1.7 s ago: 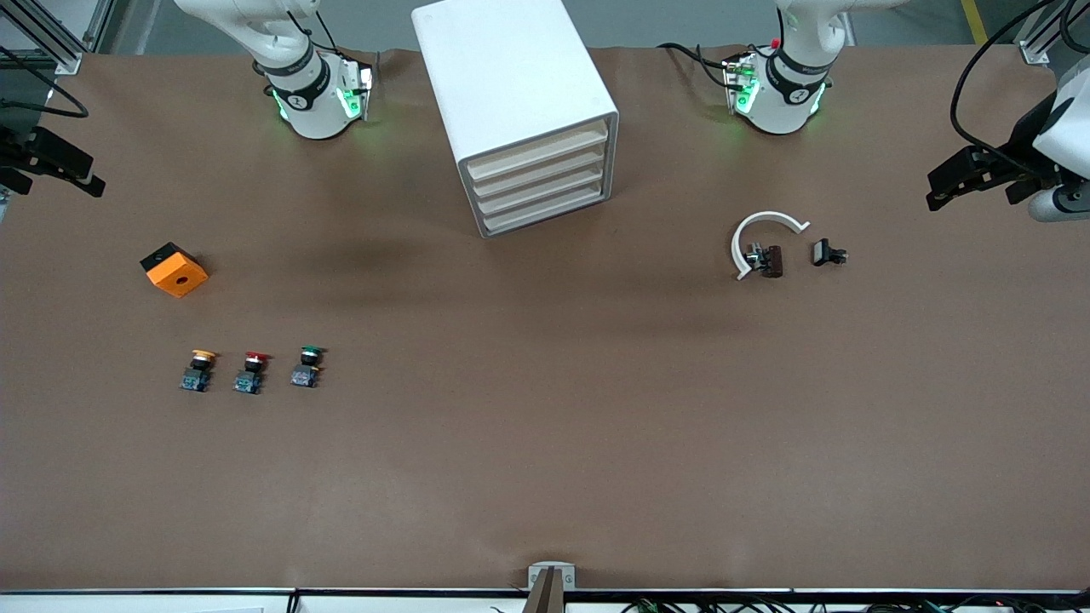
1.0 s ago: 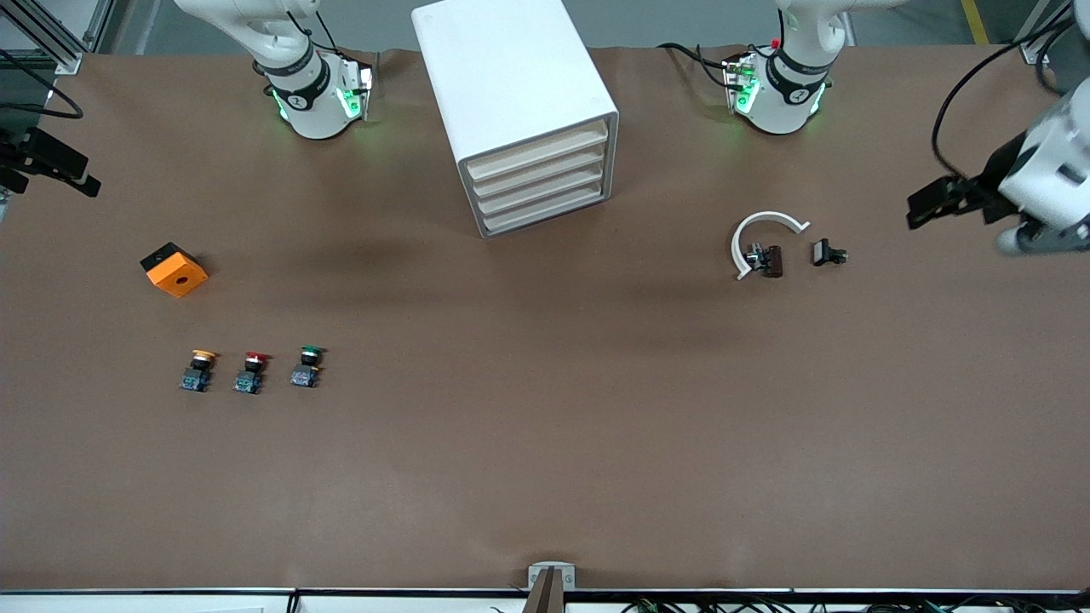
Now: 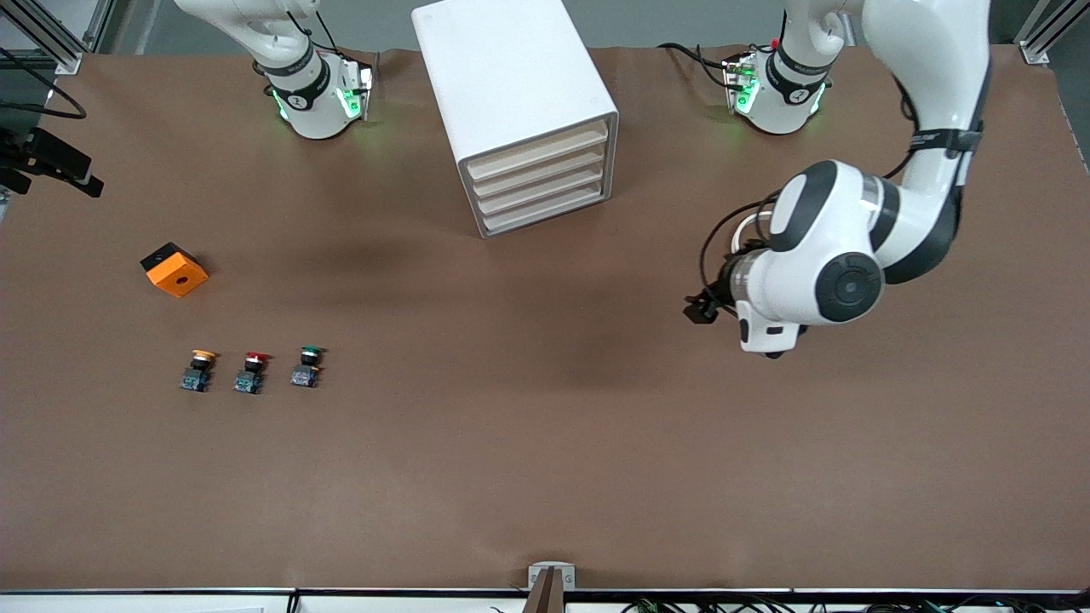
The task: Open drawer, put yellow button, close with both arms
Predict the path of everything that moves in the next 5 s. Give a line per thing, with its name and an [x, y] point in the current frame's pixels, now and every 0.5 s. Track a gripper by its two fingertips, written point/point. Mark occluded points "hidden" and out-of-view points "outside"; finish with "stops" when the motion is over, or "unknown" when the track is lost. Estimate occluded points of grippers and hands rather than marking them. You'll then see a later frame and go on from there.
white drawer: [518, 85] [518, 85] [518, 85] [518, 85] [518, 85] [533, 121] [553, 171] [555, 182] stops
robot's left gripper: [690, 299]/[725, 259] [645, 274]/[656, 224] [599, 228]/[603, 186] [560, 174]/[557, 147] [543, 149]/[542, 134] [558, 171]/[558, 168] [580, 211]/[580, 207] [593, 254]/[593, 228] [650, 305]/[657, 256] [704, 337]/[732, 291] [764, 342]/[814, 309]
robot's right gripper: [32, 196]/[99, 198] [31, 196]/[99, 198] [12, 194]/[82, 196] [36, 241]/[99, 247] [74, 313]/[132, 319] [128, 367]/[180, 371] [159, 379]/[206, 381] [162, 380]/[208, 382] [170, 379]/[214, 383] [185, 380]/[205, 382] [195, 370]/[214, 373]

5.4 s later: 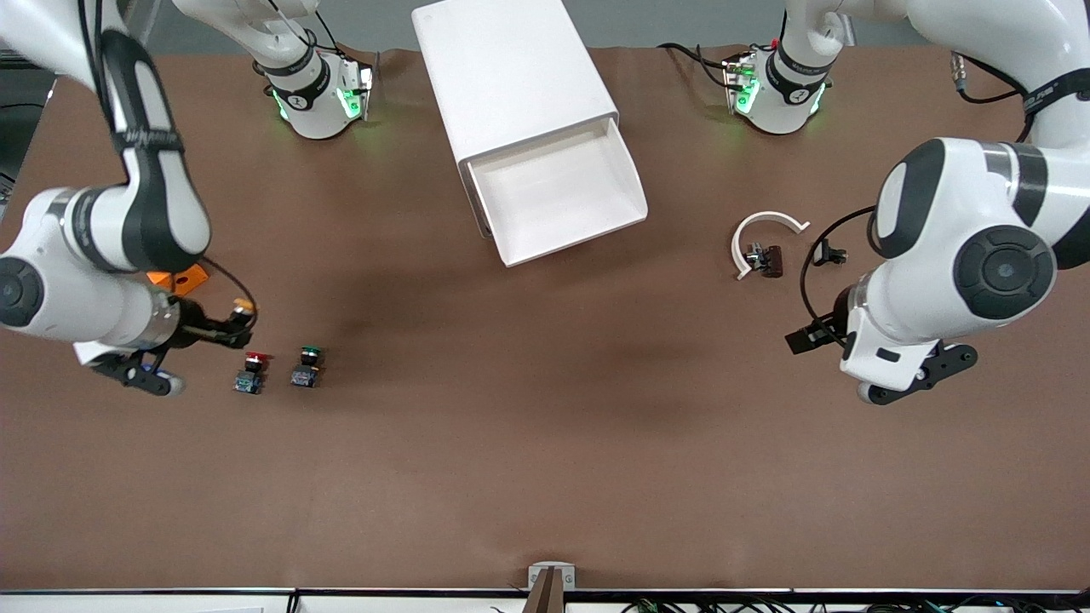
yellow push button: [238, 322] [342, 254] [473, 177] [541, 157] [575, 169] [585, 168] [583, 176] [581, 182] [579, 184] hidden hidden
white drawer: [555, 182] [555, 182] [555, 182] [555, 182] [555, 182] [555, 182] [555, 182] [555, 182] [555, 182] [547, 161] [538, 139]
robot's left gripper: [799, 338]/[856, 312] [816, 341]/[874, 321] [821, 337]/[879, 320] [812, 332]/[868, 317] [774, 334]/[829, 324] [744, 326]/[798, 319] [731, 323]/[784, 318] [705, 314]/[758, 312] [638, 283]/[688, 280] [590, 253]/[639, 250] [565, 227]/[613, 221]
robot's right gripper: [226, 335]/[246, 341] [322, 262]/[342, 275] [455, 182]/[473, 199] [525, 156]/[540, 172] [555, 169]/[570, 185] [566, 171]/[581, 185] [565, 179]/[581, 194] [549, 175]/[593, 203] [438, 232]/[494, 251] [291, 281]/[354, 290] [150, 310]/[215, 310]

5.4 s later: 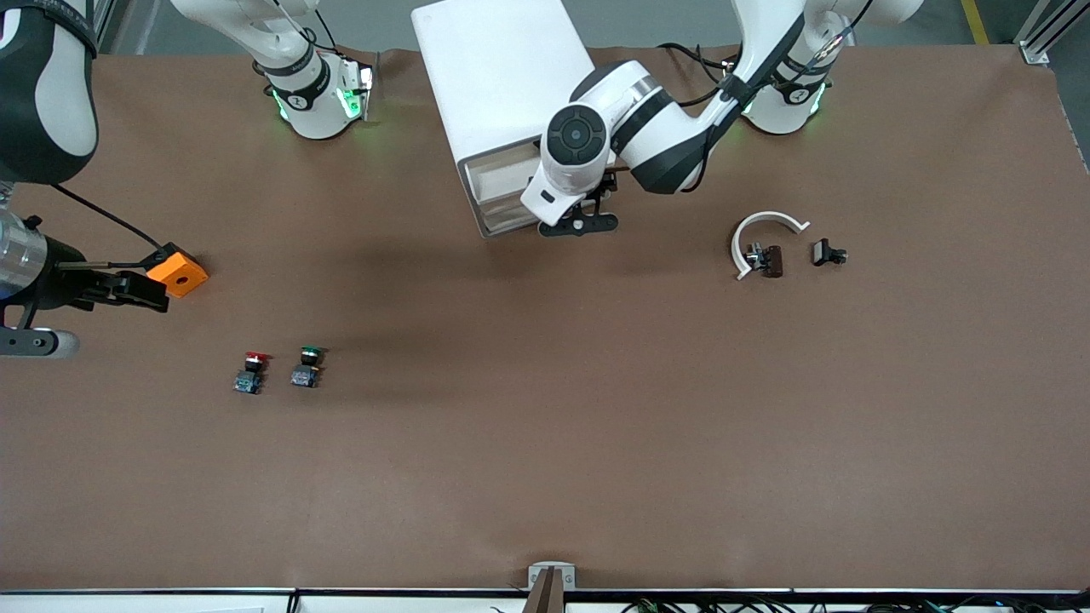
white drawer: [530, 119] [521, 95] [518, 85] stops
robot's left gripper: [547, 195]/[594, 189] [533, 171]/[579, 165] [543, 199]/[590, 189] [683, 324]/[732, 300] [805, 342]/[861, 319] [860, 315]/[926, 296] [898, 257]/[970, 247] [899, 238]/[971, 231] [890, 233]/[958, 227] [896, 223]/[963, 217] [893, 221]/[962, 216]
robot's right gripper: [99, 310]/[167, 311] [61, 308]/[129, 310] [42, 306]/[111, 309] [29, 264]/[98, 271] [20, 232]/[90, 237] [8, 214]/[80, 218] [17, 210]/[88, 214] [26, 204]/[96, 206] stops

